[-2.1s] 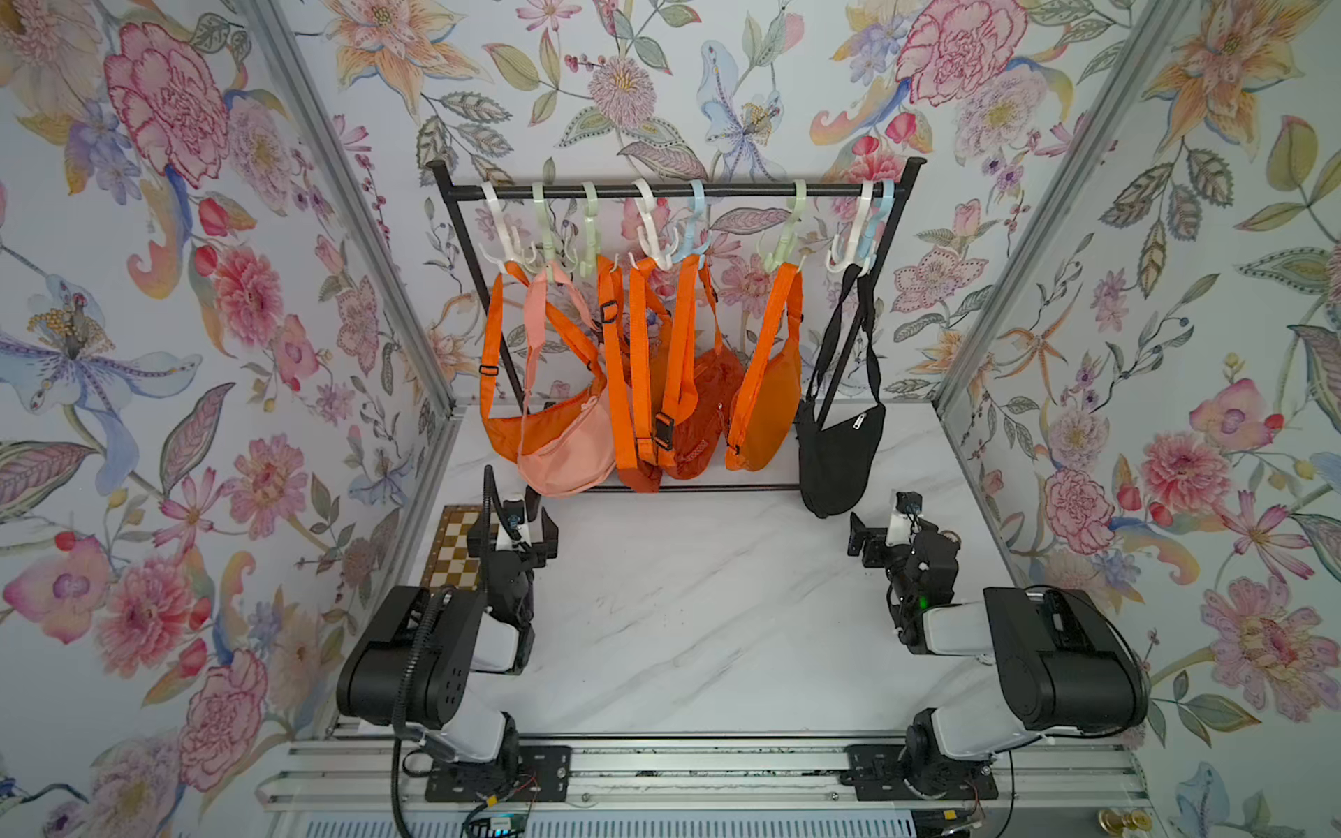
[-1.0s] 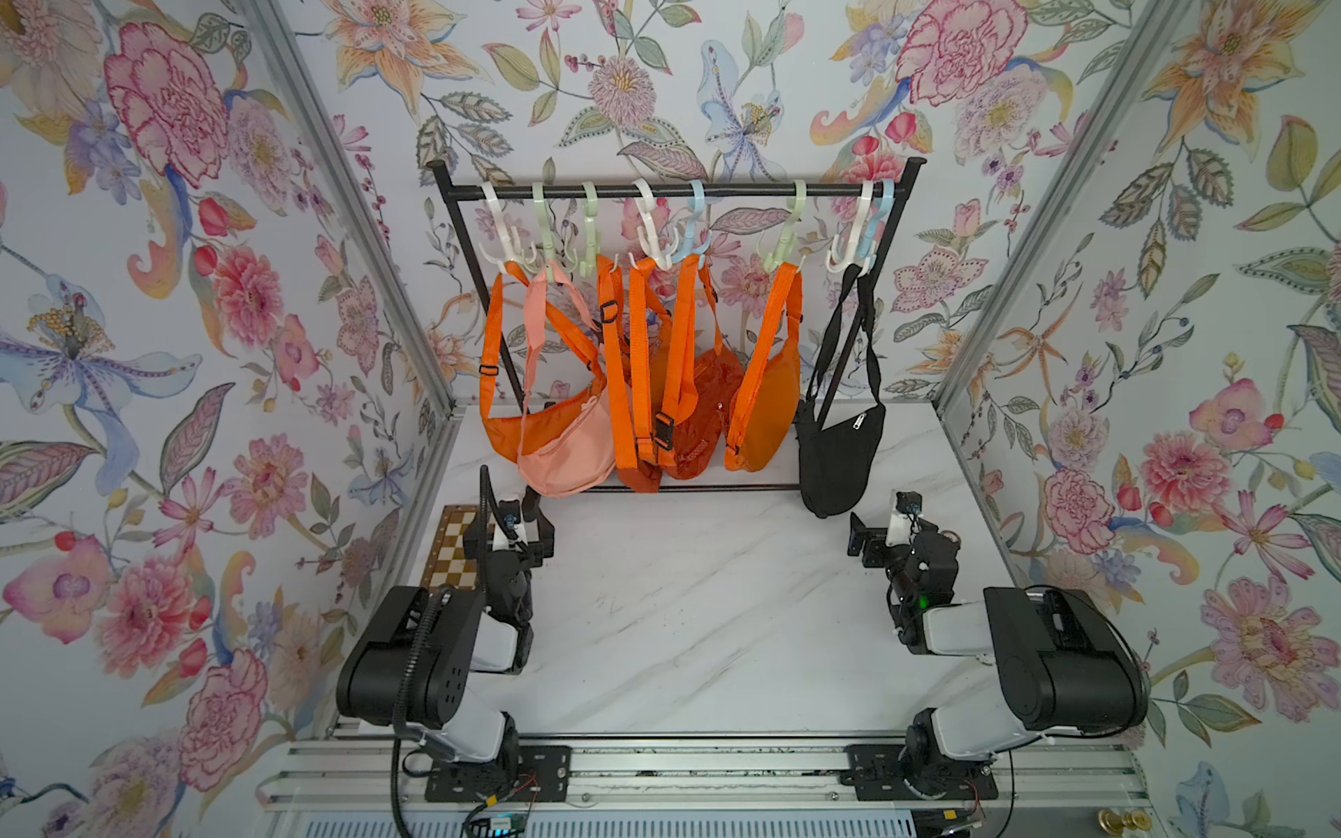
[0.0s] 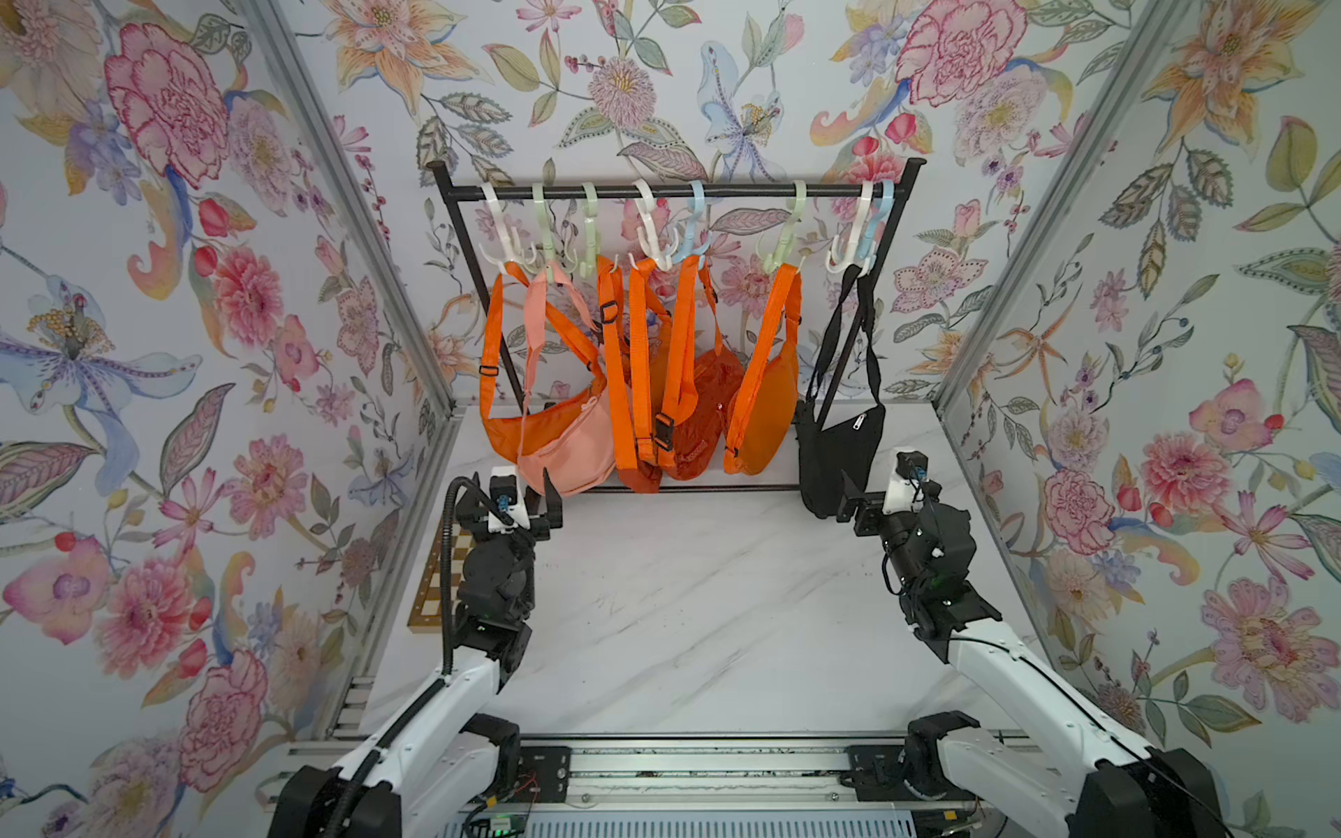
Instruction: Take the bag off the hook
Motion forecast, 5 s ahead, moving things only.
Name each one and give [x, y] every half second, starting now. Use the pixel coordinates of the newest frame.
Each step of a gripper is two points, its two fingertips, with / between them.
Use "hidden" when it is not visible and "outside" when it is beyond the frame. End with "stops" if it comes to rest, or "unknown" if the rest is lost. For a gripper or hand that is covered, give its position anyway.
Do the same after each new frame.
orange crescent bag: [765, 390] [765, 390] [766, 390] [767, 390] [768, 390] [762, 396] [749, 405] stops
robot's left gripper: [490, 477]/[551, 470] [613, 457]/[668, 471] [700, 411]/[743, 427] [756, 382]/[794, 398] [756, 376]/[771, 381] [752, 382]/[753, 382] [706, 343]/[707, 343] [708, 323]/[709, 323] [713, 319]/[713, 319] [711, 304]/[712, 304] [712, 293]/[712, 293]
robot's right gripper: [841, 473]/[900, 469] [798, 448]/[852, 436] [830, 426]/[872, 427] [837, 436]/[880, 443] [814, 449]/[860, 451] [811, 443]/[855, 439] [780, 396]/[811, 383] [778, 327]/[805, 316] [784, 293]/[800, 285] [776, 312]/[776, 312] [784, 291]/[785, 290]

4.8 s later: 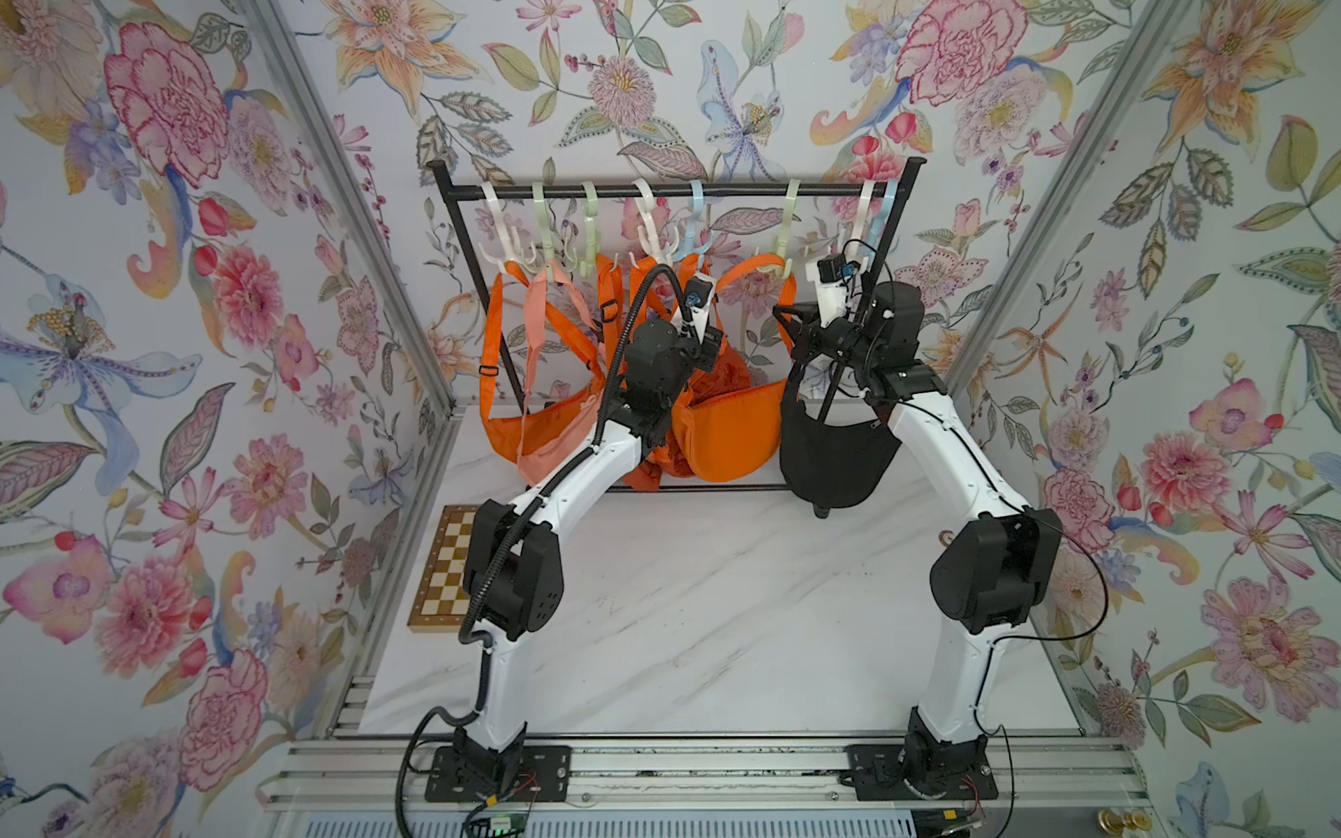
orange crescent bag: [738, 409] [742, 390] [733, 416] [725, 468] [720, 528] [719, 584] [719, 610] [727, 631] [729, 625] [734, 608] [724, 587]
robot's left gripper: [712, 304]/[712, 304] [714, 267]/[715, 267] [706, 302]/[707, 302] [683, 349]/[684, 349] [674, 413]/[674, 413] [659, 474]/[660, 474] [668, 496]/[668, 496] [669, 500]/[669, 500] [667, 503]/[671, 503] [649, 486]/[692, 492] [627, 448]/[680, 455]
robot's right gripper: [774, 309]/[775, 309] [791, 282]/[792, 282] [788, 309]/[789, 308] [783, 370]/[785, 370] [800, 437]/[801, 437] [813, 495]/[814, 494] [801, 524]/[802, 523] [783, 515]/[784, 515] [757, 515]/[765, 514] [744, 501]/[775, 496] [742, 468]/[778, 456]

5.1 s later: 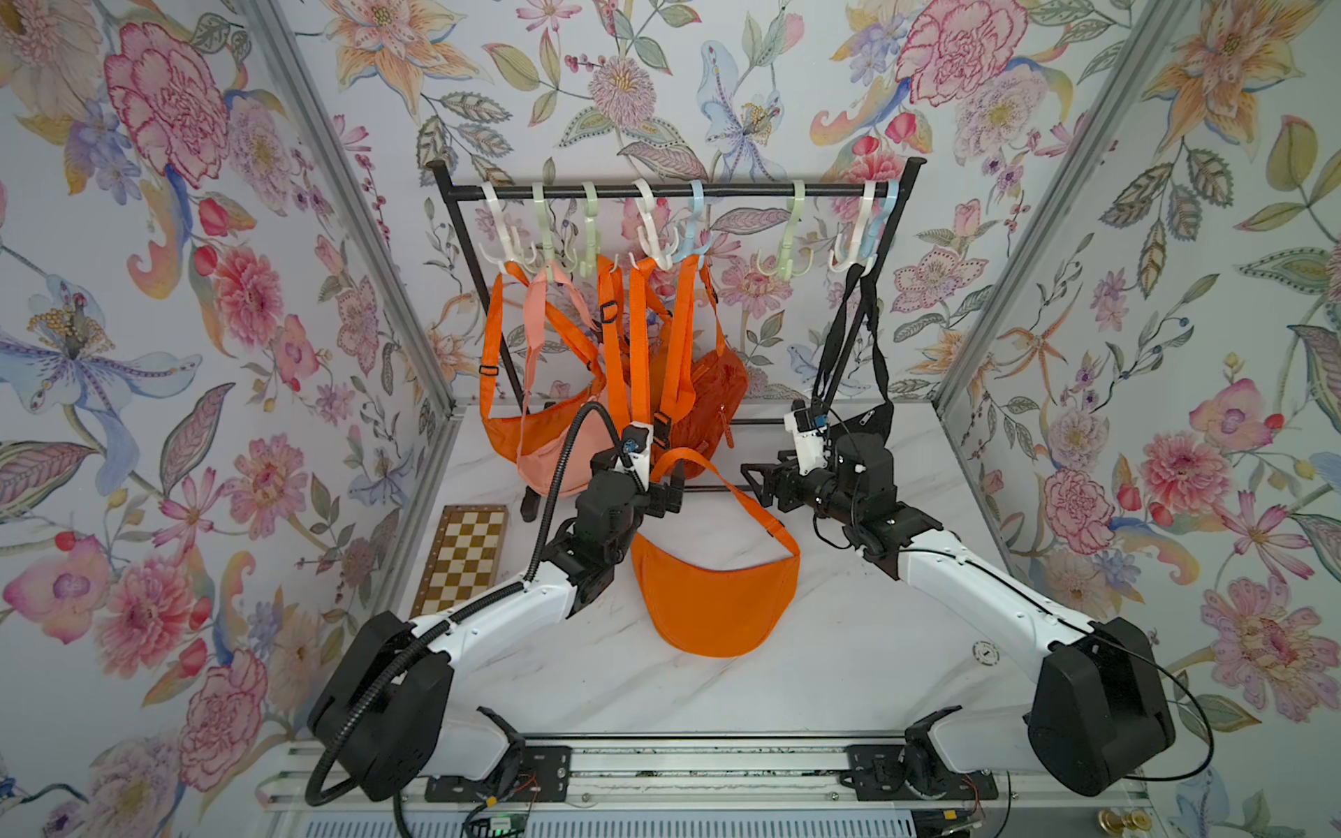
robot's left gripper: [632, 452]/[685, 459] [659, 502]/[704, 516] [657, 494]/[702, 512] [646, 402]/[693, 412] [684, 340]/[723, 346] [693, 326]/[713, 328] [692, 332]/[693, 332] [679, 320]/[680, 320] [688, 314]/[689, 314] [688, 315]/[689, 315] [675, 305]/[675, 305]
robot's right gripper: [743, 468]/[778, 456] [738, 493]/[773, 480] [743, 494]/[777, 482] [745, 459]/[778, 448] [746, 457]/[779, 446] [746, 457]/[778, 446] [741, 437]/[772, 423] [718, 384]/[744, 369] [710, 343]/[736, 331] [720, 326]/[721, 325] [719, 312]/[720, 312]

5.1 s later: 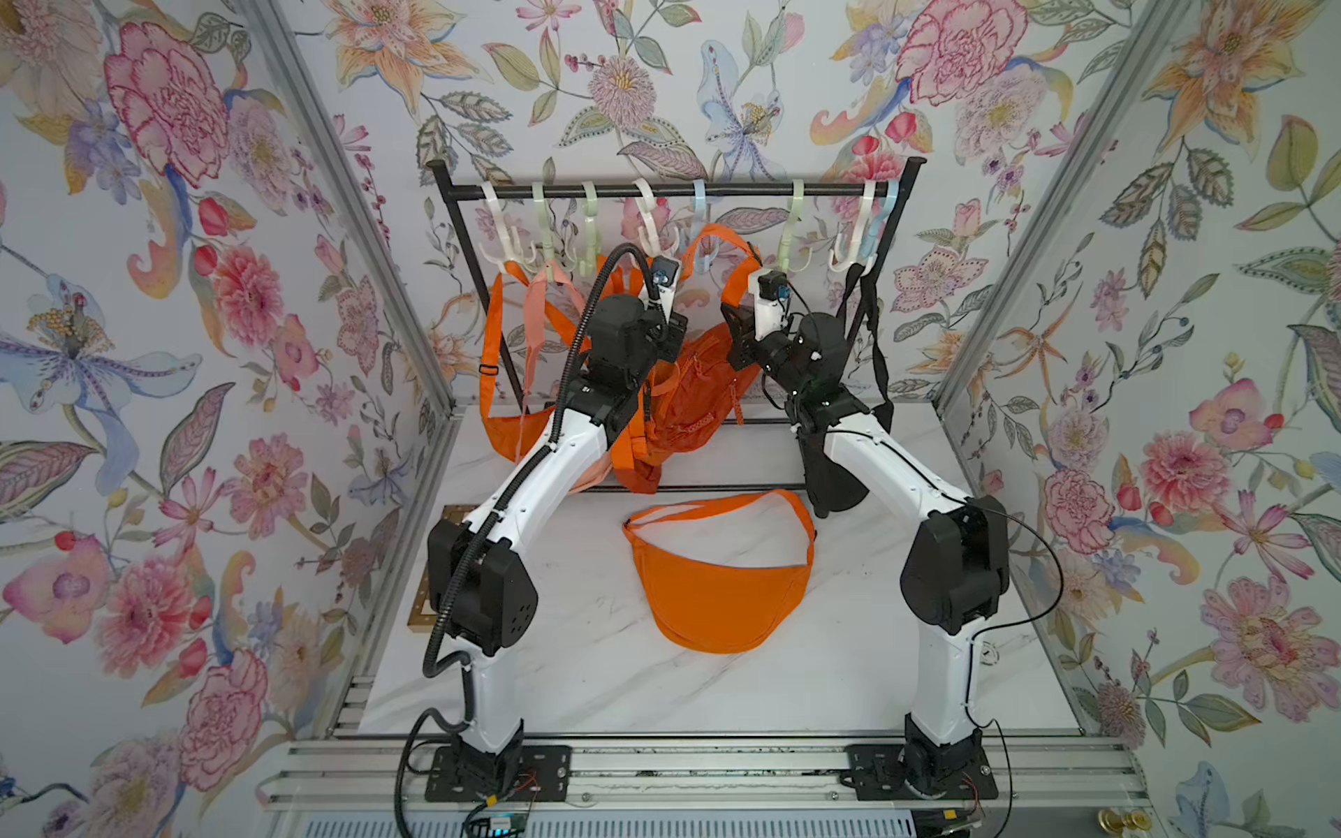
dark orange waist bag: [696, 377] [701, 385] [697, 404] [686, 464] [666, 530] [668, 576] stops
robot's left gripper: [673, 296]/[673, 296] [662, 288]/[663, 288] [640, 297]/[641, 297] [617, 344]/[618, 345] [601, 400]/[602, 401] [611, 461]/[611, 461] [628, 474]/[628, 474] [635, 483]/[643, 484] [621, 479]/[657, 486] [602, 470]/[648, 477] [634, 519]/[668, 526]
robot's right gripper: [723, 305]/[724, 305] [738, 321]/[739, 320] [750, 332]/[751, 331] [756, 415]/[757, 414] [731, 521]/[732, 520] [739, 568]/[740, 567] [745, 561]/[746, 561] [747, 560]/[759, 555] [743, 560]/[762, 552] [732, 550]/[761, 534] [720, 556]/[745, 547]

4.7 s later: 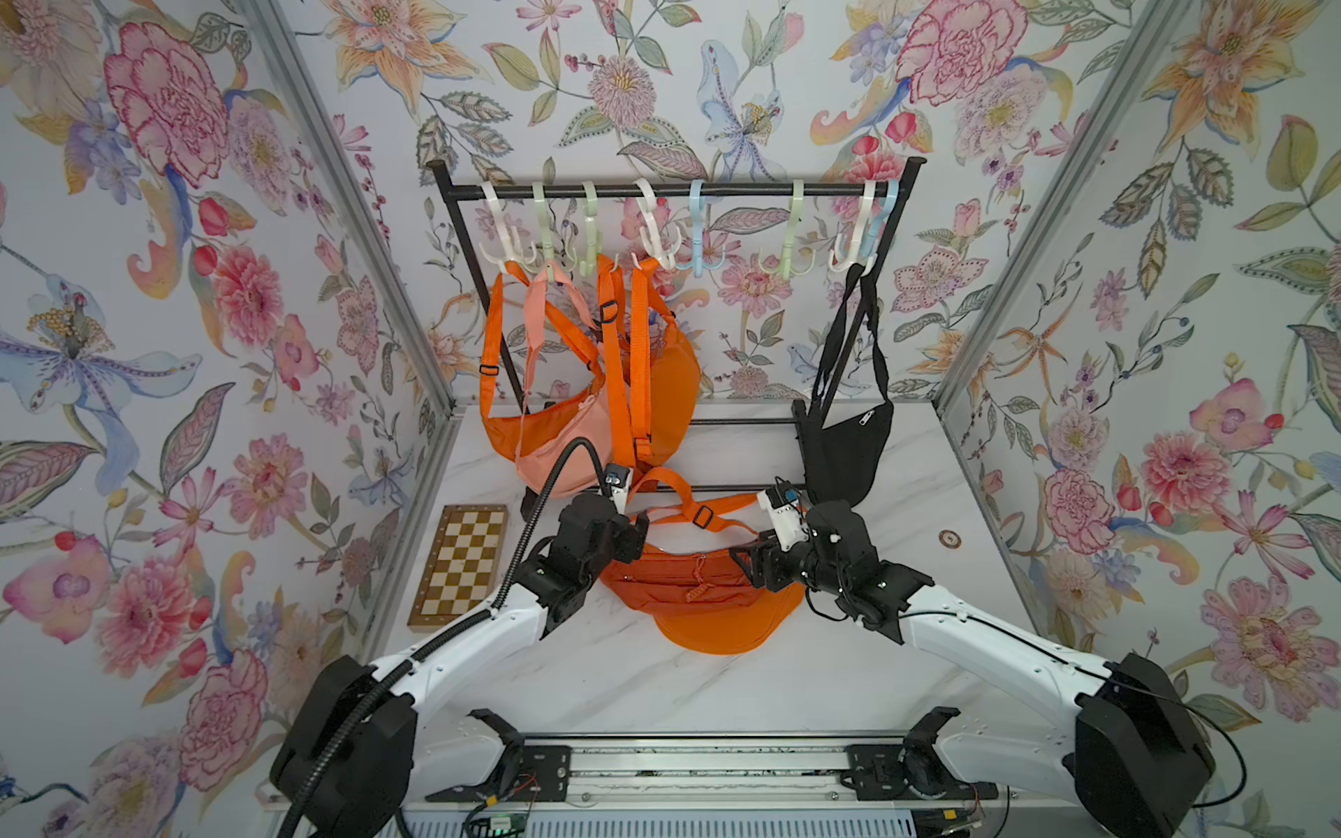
orange crescent bag: [660, 383] [660, 383] [660, 383] [660, 383] [660, 383] [660, 383] [660, 383] [664, 382] [670, 391] [667, 407] [664, 411]
robot's left gripper: [612, 507]/[651, 514] [641, 532]/[672, 539] [634, 560]/[665, 567] [628, 497]/[667, 504] [616, 410]/[664, 412] [641, 349]/[678, 349] [626, 323]/[663, 323] [654, 333]/[657, 333] [655, 337]/[655, 337] [637, 308]/[637, 308] [640, 327]/[641, 327]
robot's right gripper: [731, 552]/[759, 538] [706, 575]/[729, 565] [698, 609]/[720, 596] [704, 570]/[730, 556] [731, 509]/[761, 492] [741, 516]/[771, 500] [736, 526]/[765, 511] [735, 523]/[764, 508] [732, 509]/[762, 492] [709, 424]/[739, 405] [690, 386]/[720, 365]

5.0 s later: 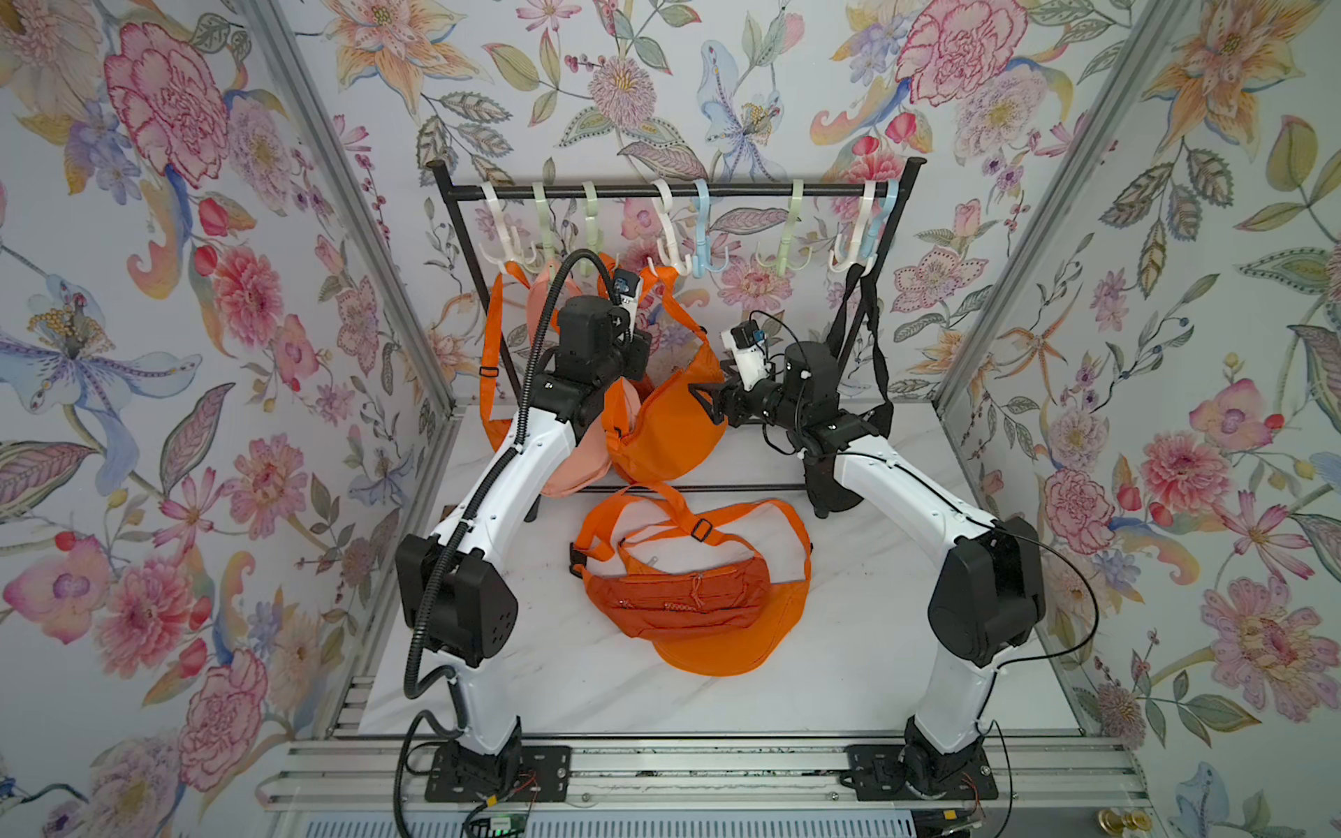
orange crescent bag: [664, 411] [666, 411] [666, 411] [662, 411] [661, 406] [664, 395] [671, 381] [671, 379] [672, 424] [670, 488] [725, 540]
robot's left gripper: [640, 327]/[641, 327] [640, 325]/[641, 325] [643, 323]/[643, 323] [643, 316]/[643, 316] [643, 287]/[643, 287] [639, 266]/[639, 266] [625, 242]/[626, 242] [621, 240]/[622, 240] [613, 297]/[614, 297] [605, 350]/[606, 350] [660, 422]/[660, 422]
robot's right gripper: [690, 386]/[720, 365] [680, 352]/[712, 326] [675, 331]/[692, 316] [680, 342]/[681, 341] [696, 321]/[698, 319] [700, 319]/[702, 318] [721, 294]/[722, 293] [719, 292]/[720, 291] [729, 343]/[731, 341] [732, 426]/[734, 424] [789, 479]/[791, 478]

